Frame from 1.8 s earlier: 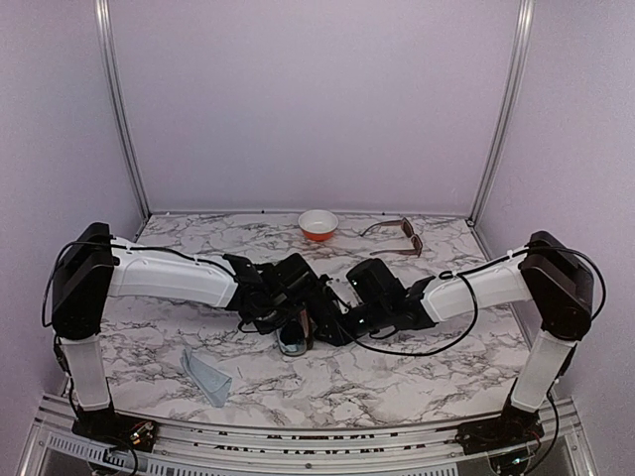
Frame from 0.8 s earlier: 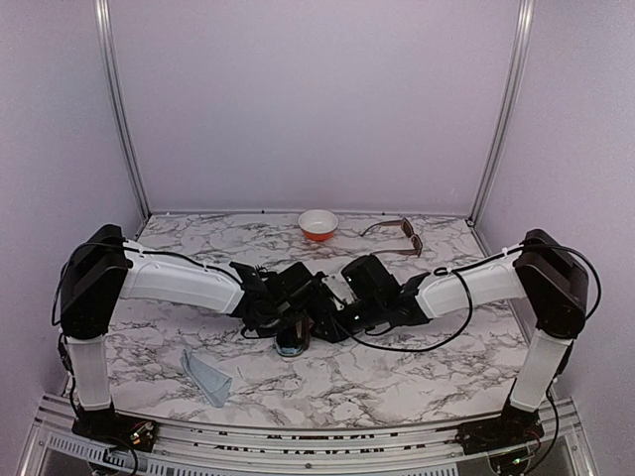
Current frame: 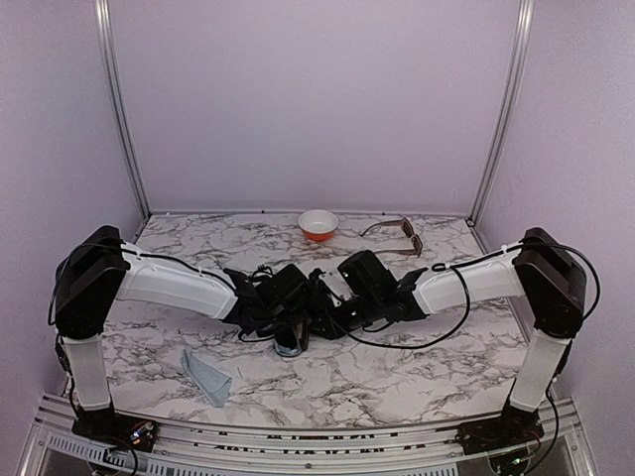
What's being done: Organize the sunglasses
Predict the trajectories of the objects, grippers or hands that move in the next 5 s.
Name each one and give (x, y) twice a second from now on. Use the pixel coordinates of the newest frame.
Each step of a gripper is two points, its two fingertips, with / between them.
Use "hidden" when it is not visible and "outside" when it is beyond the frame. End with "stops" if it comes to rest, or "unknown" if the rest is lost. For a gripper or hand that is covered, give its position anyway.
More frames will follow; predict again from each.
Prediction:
robot's left gripper: (285, 316)/(286, 316) (290, 315)/(291, 315) (289, 316)/(289, 315) (298, 312)/(299, 311) (294, 314)/(295, 314) (289, 321)/(299, 315) (284, 308)/(297, 299) (251, 291)/(279, 280) (238, 302)/(271, 299) (253, 321)/(269, 319) (270, 320)/(274, 319)
robot's right gripper: (309, 330)/(317, 327) (310, 331)/(318, 328) (309, 331)/(317, 327) (309, 330)/(317, 327) (309, 330)/(317, 327) (309, 331)/(317, 327) (306, 327)/(315, 324) (304, 325)/(312, 321) (304, 325)/(312, 321) (301, 322)/(309, 319) (298, 321)/(306, 317)

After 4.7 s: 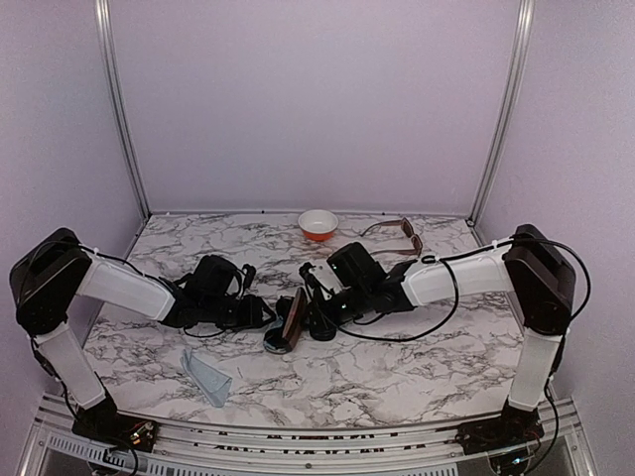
robot's left gripper: (262, 320)/(274, 317) (271, 322)/(273, 321) (272, 324)/(272, 323) (270, 323)/(274, 323) (261, 311)/(284, 307) (263, 317)/(289, 312) (266, 327)/(293, 322) (269, 330)/(296, 326) (273, 328)/(293, 326) (274, 329)/(292, 327) (266, 317)/(290, 316)

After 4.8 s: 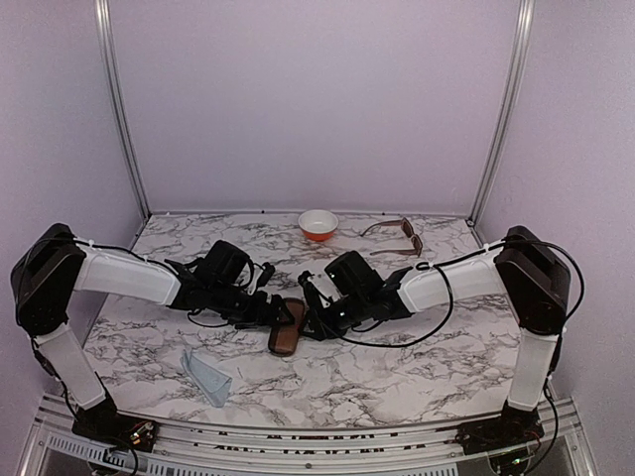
brown glasses case: (287, 326) (286, 326) (268, 320) (261, 291) (266, 281) stops
black glasses case: (326, 310) (326, 310) (326, 310) (326, 310) (326, 310) (326, 310) (326, 310) (326, 310) (325, 312) (315, 320) (298, 342)
robot's left gripper: (268, 324)/(293, 322) (264, 323)/(288, 322) (242, 315)/(268, 315) (222, 311)/(249, 311) (214, 307)/(243, 307) (197, 287)/(233, 288) (149, 268)/(189, 270) (151, 262)/(192, 266) (153, 265)/(194, 272) (157, 267)/(197, 274) (168, 275)/(206, 282)
robot's right gripper: (299, 332)/(309, 328) (294, 328)/(305, 324) (273, 337)/(283, 334) (244, 308)/(255, 305) (254, 290)/(264, 288) (250, 260)/(261, 256) (307, 254)/(332, 243) (333, 314)/(361, 303) (315, 327)/(343, 318) (311, 329)/(332, 321) (293, 360)/(316, 351)

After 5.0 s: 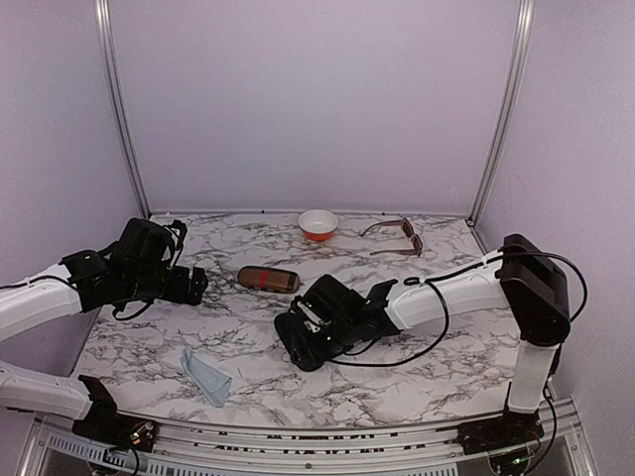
black glasses case: (299, 341) (293, 350) (293, 350) (293, 350) (292, 350) (291, 348) (293, 339) (303, 295) (286, 240) (275, 236) (268, 233)
robot's left gripper: (168, 275)/(206, 282) (195, 297)/(231, 303) (242, 321)/(279, 328) (272, 340)/(311, 346) (270, 350)/(307, 358) (273, 353)/(306, 361) (280, 341)/(304, 349) (290, 297)/(310, 305) (273, 235)/(292, 245) (257, 236)/(273, 249) (259, 236)/(275, 250)
robot's right gripper: (293, 360)/(316, 351) (291, 336)/(314, 331) (319, 319)/(345, 314) (336, 332)/(363, 325) (338, 334)/(365, 327) (338, 334)/(365, 328) (342, 329)/(369, 323) (357, 289)/(386, 281) (321, 255)/(346, 247) (295, 256)/(314, 241) (281, 241)/(298, 231)

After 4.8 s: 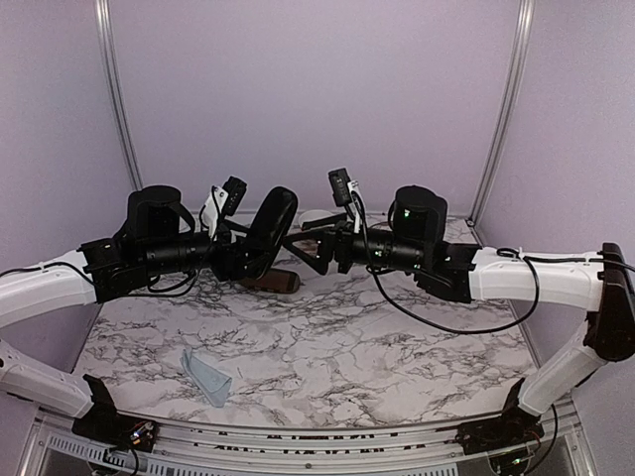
black glasses case: (268, 233) (268, 233) (268, 233) (268, 231) (269, 230) (270, 232) (267, 235) (263, 240) (264, 242) (264, 246) (263, 250)
robot's left gripper: (259, 236)/(274, 250) (259, 236)/(275, 250) (260, 237)/(275, 250) (261, 236)/(275, 248) (262, 235)/(275, 248) (264, 237)/(276, 250) (259, 240)/(272, 252) (257, 243)/(270, 256) (256, 246)/(269, 258) (255, 250)/(268, 262) (253, 254)/(267, 265)
robot's right gripper: (285, 241)/(303, 229) (277, 241)/(293, 233) (277, 239)/(293, 231) (276, 237)/(292, 229) (276, 236)/(292, 227) (284, 235)/(299, 226) (278, 238)/(296, 232) (277, 242)/(296, 237) (280, 244)/(298, 240) (281, 248)/(299, 243) (281, 254)/(299, 248)

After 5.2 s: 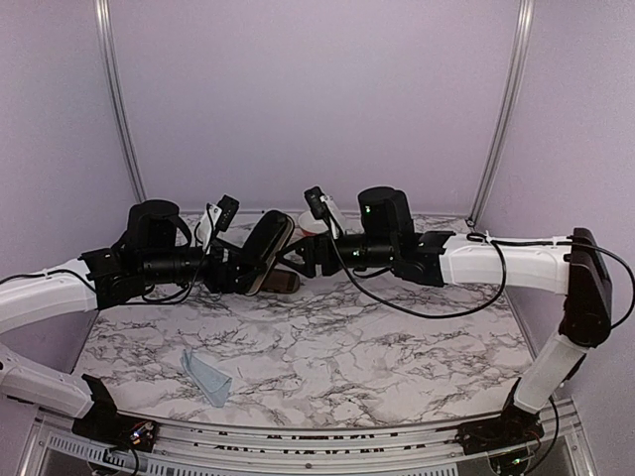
black glasses case: (263, 252) (271, 248) (278, 243) (286, 238) (282, 227) (284, 217) (287, 220) (287, 222) (287, 224) (299, 226) (291, 242)
robot's left gripper: (252, 256)/(266, 267) (250, 261)/(264, 271) (260, 251)/(268, 264) (261, 232)/(263, 250) (258, 222)/(262, 237) (259, 213)/(262, 226) (262, 217)/(263, 230) (261, 219)/(262, 234) (260, 218)/(262, 237) (248, 206)/(257, 233) (255, 224)/(277, 248)
robot's right gripper: (281, 257)/(299, 251) (281, 264)/(300, 258) (306, 286)/(328, 281) (327, 290)/(351, 285) (312, 269)/(328, 254) (296, 252)/(308, 238) (280, 233)/(290, 223) (279, 217)/(280, 216) (284, 217)/(286, 216) (301, 220)/(304, 219) (294, 236)/(297, 235)

